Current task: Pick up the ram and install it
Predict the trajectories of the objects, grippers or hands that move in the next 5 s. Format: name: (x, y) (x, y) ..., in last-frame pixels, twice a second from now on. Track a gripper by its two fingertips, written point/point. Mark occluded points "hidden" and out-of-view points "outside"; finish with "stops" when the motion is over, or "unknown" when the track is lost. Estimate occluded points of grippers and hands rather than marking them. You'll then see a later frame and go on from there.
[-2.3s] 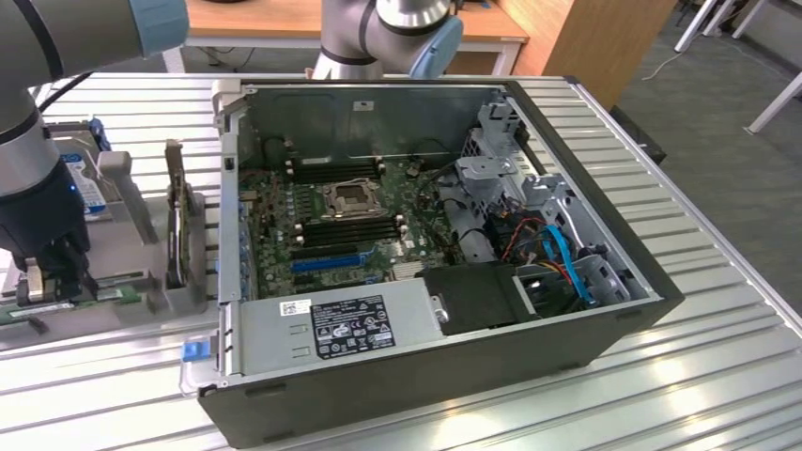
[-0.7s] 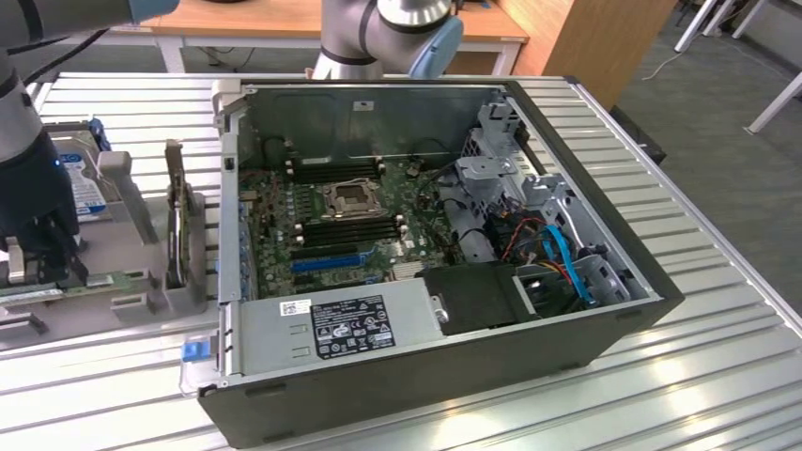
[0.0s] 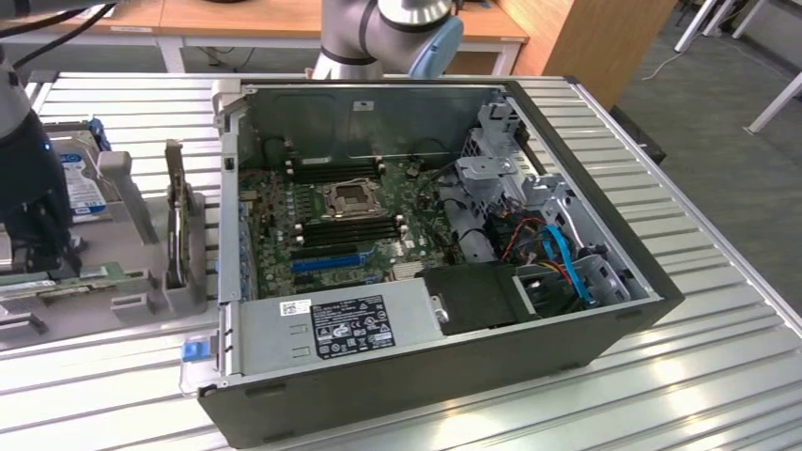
green RAM stick: (38, 282) (31, 272) (24, 263) (18, 256) (10, 248) (5, 239) (4, 230) (3, 221) (2, 211) (1, 204) (1, 200)
gripper: (70, 271)/(69, 273) (65, 264)/(64, 265) (59, 256)/(58, 257) (53, 248)/(52, 249) (46, 239)/(46, 241) (40, 230)/(39, 231) (32, 220)/(31, 222) (25, 211)/(25, 213) (19, 202)/(18, 203) (12, 193)/(11, 195) (7, 186)/(6, 188)

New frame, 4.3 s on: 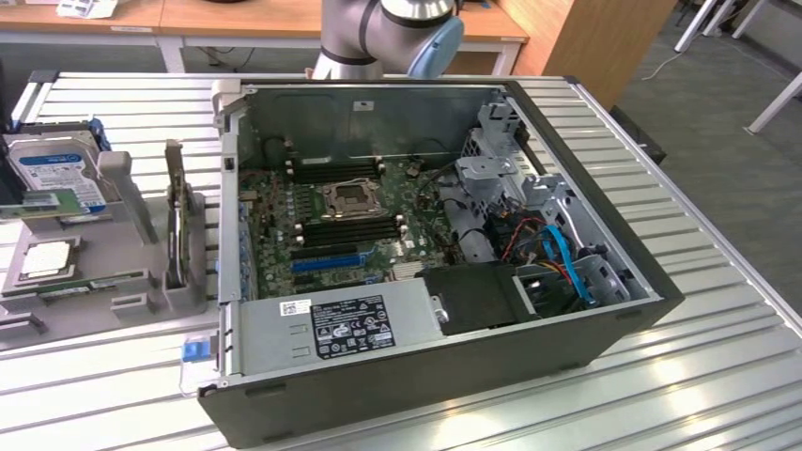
green RAM stick: (1, 205) (1, 201) (1, 197) (1, 193) (1, 189) (1, 188) (4, 187) (10, 187) (23, 186) (36, 185) (48, 184)
gripper: (15, 196)/(14, 198) (9, 189)/(8, 190) (4, 183)/(3, 184) (2, 180)/(2, 182) (3, 180)/(2, 182) (10, 180)/(9, 181) (24, 179)/(23, 180) (41, 178)/(41, 179) (57, 177)/(56, 178) (69, 176)/(69, 178) (79, 176)/(79, 177)

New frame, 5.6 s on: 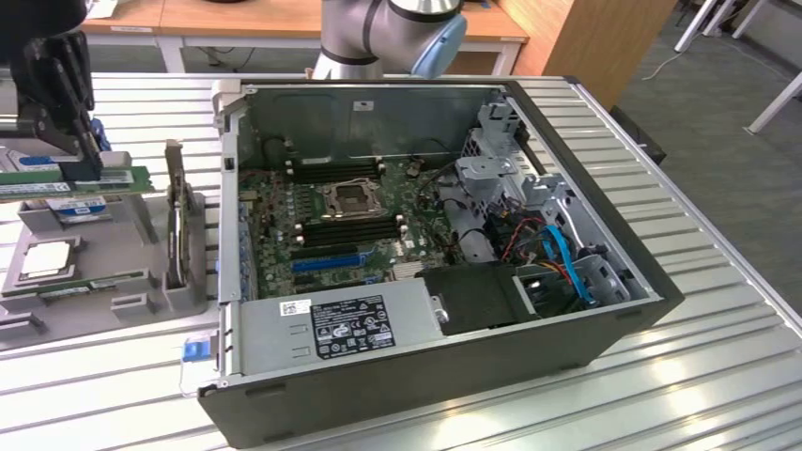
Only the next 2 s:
green RAM stick: (59, 183) (71, 182) (83, 181) (94, 181) (104, 180)
gripper: (93, 175)/(92, 176) (105, 174)/(105, 175) (118, 173)/(118, 175) (130, 173)/(130, 174) (143, 172)/(143, 173)

